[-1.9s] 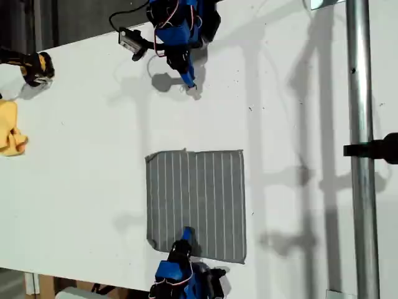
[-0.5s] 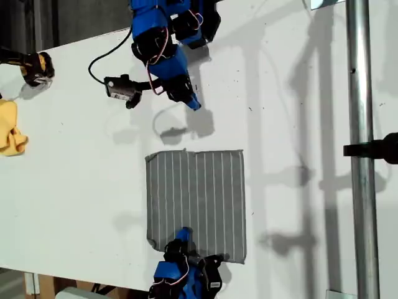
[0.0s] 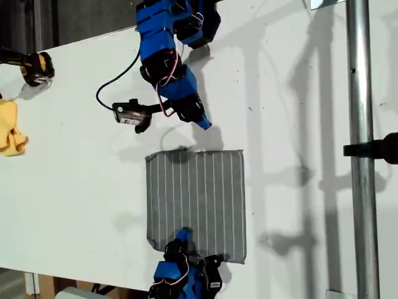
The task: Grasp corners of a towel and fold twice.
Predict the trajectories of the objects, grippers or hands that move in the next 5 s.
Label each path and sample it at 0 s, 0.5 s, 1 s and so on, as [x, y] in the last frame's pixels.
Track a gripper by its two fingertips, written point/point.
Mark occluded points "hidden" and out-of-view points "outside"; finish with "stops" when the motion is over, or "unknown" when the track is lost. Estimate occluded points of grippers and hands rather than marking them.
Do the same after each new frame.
robot's right gripper: [203, 123]/[203, 123] [211, 137]/[211, 137] [214, 142]/[217, 150] [223, 143]/[229, 154] [223, 147]/[229, 158] [225, 150]/[232, 162] [228, 151]/[235, 163] [231, 153]/[237, 163] [230, 144]/[234, 151] [229, 142]/[230, 142] [229, 140]/[229, 141]

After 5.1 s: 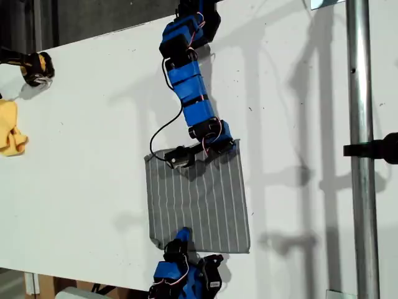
robot's left gripper: [186, 226]/[186, 226] [187, 223]/[187, 223] [179, 231]/[179, 231] [197, 240]/[197, 240] [218, 257]/[211, 257] [224, 259]/[212, 261] [238, 259]/[229, 260] [241, 255]/[232, 258] [245, 249]/[236, 252] [244, 245]/[243, 246] [240, 243]/[240, 243]

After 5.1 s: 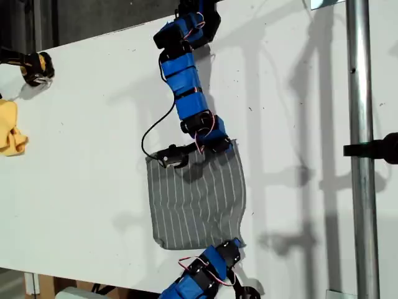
gray striped towel: [197, 196] [203, 191] [195, 191] [182, 194] [170, 196] [158, 194] [161, 195] [165, 195] [166, 195] stops
robot's left gripper: [241, 241]/[240, 241] [243, 232]/[243, 232] [217, 225]/[217, 225] [173, 224]/[173, 225] [147, 228]/[147, 228] [139, 238]/[139, 238] [157, 230]/[157, 231] [162, 230]/[163, 231] [167, 235]/[168, 240] [164, 236]/[167, 243] [164, 232]/[165, 233]
robot's right gripper: [225, 144]/[225, 144] [225, 141]/[225, 141] [204, 152]/[204, 152] [162, 156]/[162, 156] [134, 159]/[134, 159] [120, 158]/[120, 158] [145, 155]/[145, 155] [166, 144]/[166, 144] [163, 142]/[163, 144] [147, 143]/[151, 161] [144, 117]/[145, 135]

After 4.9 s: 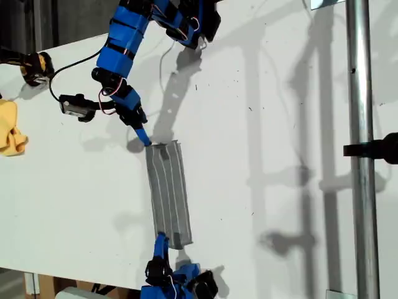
gray striped towel: [169, 194] [169, 194] [169, 194] [169, 194] [169, 194] [169, 180] [170, 162] [171, 145] [176, 129] [171, 151] [172, 159]
robot's left gripper: [164, 232]/[166, 236] [177, 220]/[177, 220] [184, 220]/[183, 220] stops
robot's right gripper: [143, 120]/[144, 138] [159, 92]/[157, 108] [175, 80]/[170, 95] [165, 120]/[165, 140] [158, 137]/[158, 156] [160, 144]/[160, 153] [158, 137]/[158, 137] [160, 97]/[160, 97] [168, 85]/[168, 85] [150, 134]/[150, 135] [159, 156]/[159, 157]

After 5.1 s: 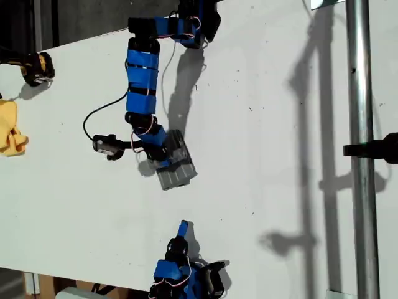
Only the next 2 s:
robot's right gripper: [164, 161]/[164, 162] [163, 171]/[164, 188] [131, 159]/[131, 175] [155, 97]/[155, 97] [184, 76]/[184, 76]

